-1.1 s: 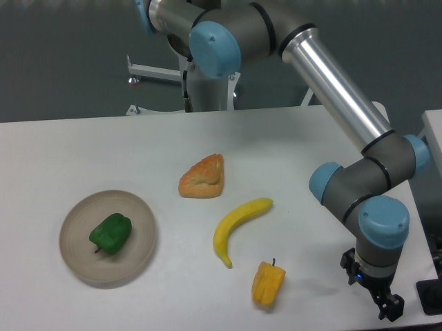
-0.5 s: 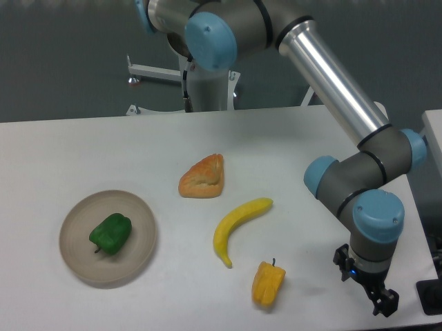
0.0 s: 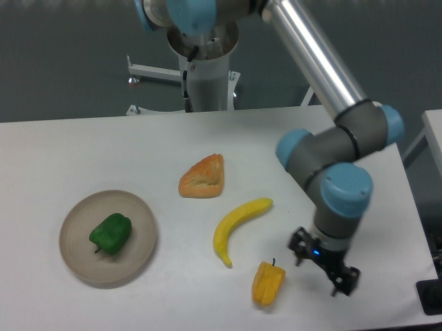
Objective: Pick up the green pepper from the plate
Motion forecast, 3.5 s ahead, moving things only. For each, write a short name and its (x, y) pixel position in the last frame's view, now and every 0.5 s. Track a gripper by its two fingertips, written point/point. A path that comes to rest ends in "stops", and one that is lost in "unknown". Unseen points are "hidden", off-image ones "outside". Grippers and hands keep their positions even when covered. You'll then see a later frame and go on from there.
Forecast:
gripper: (334, 293)/(301, 265) (254, 249)/(219, 228) (180, 227)/(146, 212) (145, 222)/(111, 208) (133, 226)/(100, 210) (130, 230)/(97, 214) (127, 234)/(95, 218) (117, 232)/(104, 225)

